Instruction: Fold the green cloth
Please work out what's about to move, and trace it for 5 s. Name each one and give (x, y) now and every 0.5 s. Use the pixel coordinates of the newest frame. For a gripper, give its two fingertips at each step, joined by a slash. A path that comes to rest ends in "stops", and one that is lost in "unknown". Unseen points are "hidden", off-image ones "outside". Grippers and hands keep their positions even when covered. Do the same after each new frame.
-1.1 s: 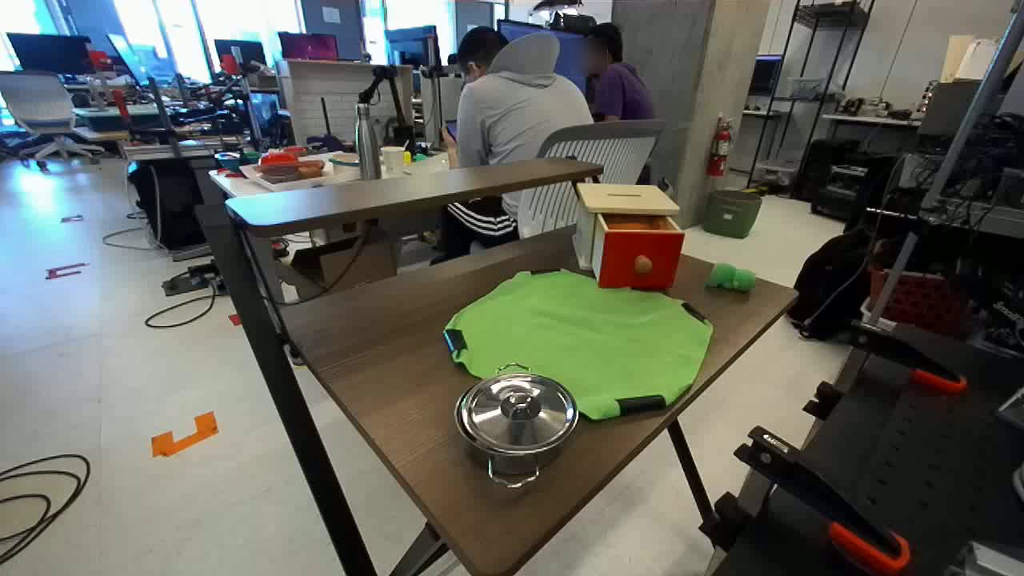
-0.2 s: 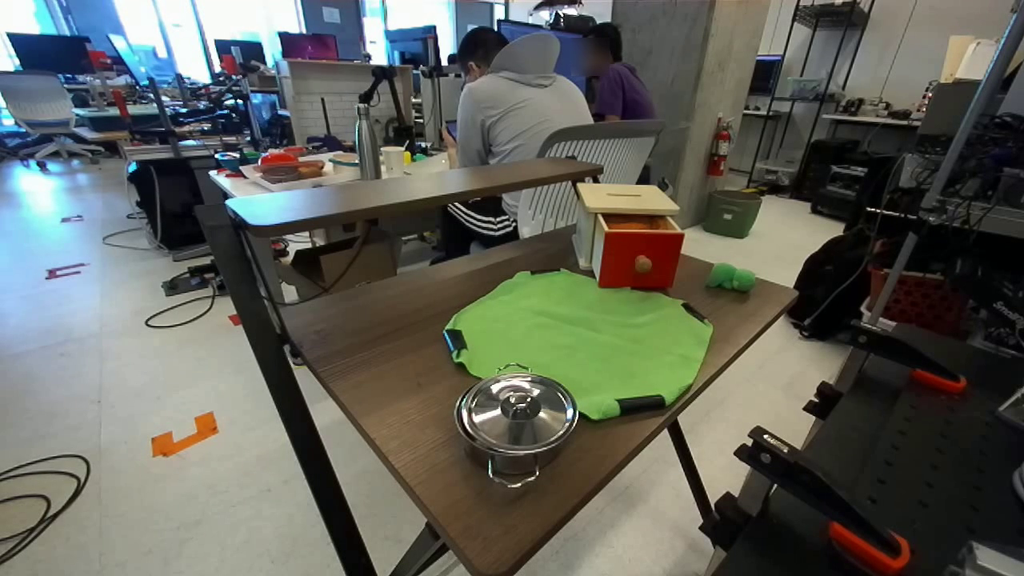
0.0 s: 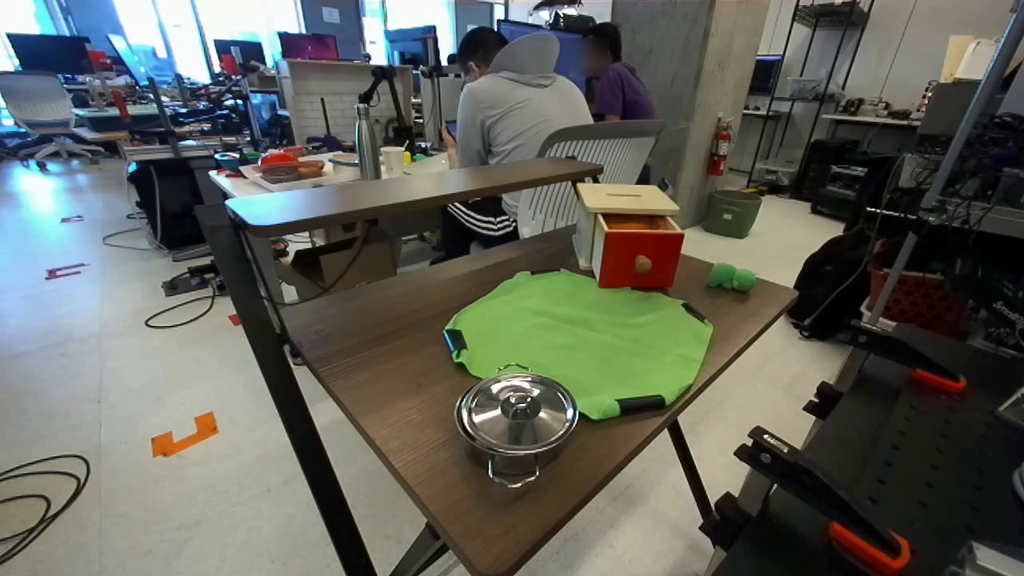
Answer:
gripper: outside (768, 70)/(733, 8) (709, 165)/(650, 134) (646, 205)/(579, 194) (591, 235)/(519, 237) (552, 266)/(478, 273) (522, 291)/(447, 299) (509, 322)/(435, 333) (497, 340)/(440, 350) (471, 347)/(456, 350) (450, 322)/(447, 323)

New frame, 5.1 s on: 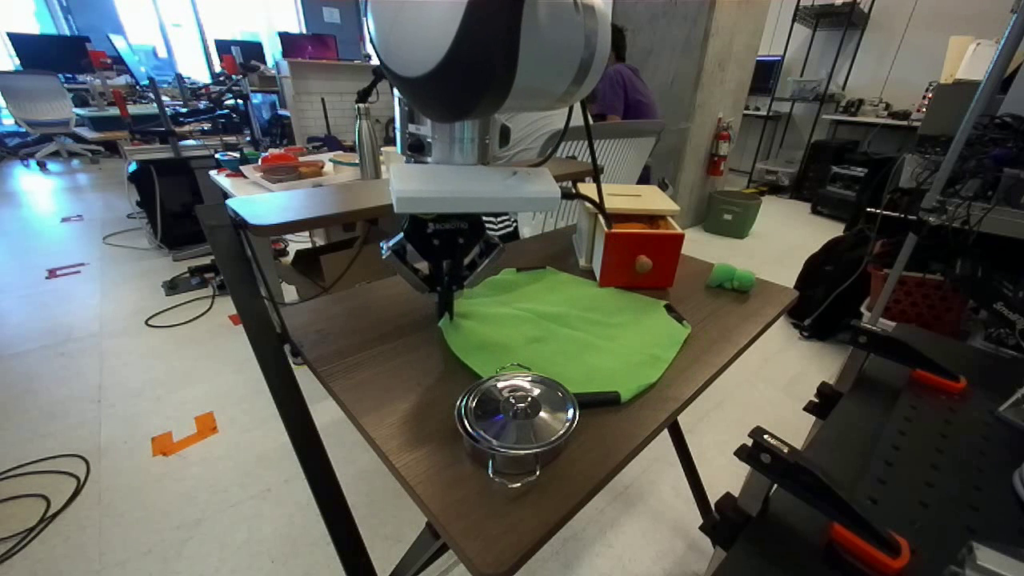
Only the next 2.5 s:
gripper: (446, 316)/(444, 317) (437, 279)/(435, 280) (483, 275)/(481, 275) (541, 288)/(539, 288) (575, 296)/(573, 296) (589, 307)/(587, 308)

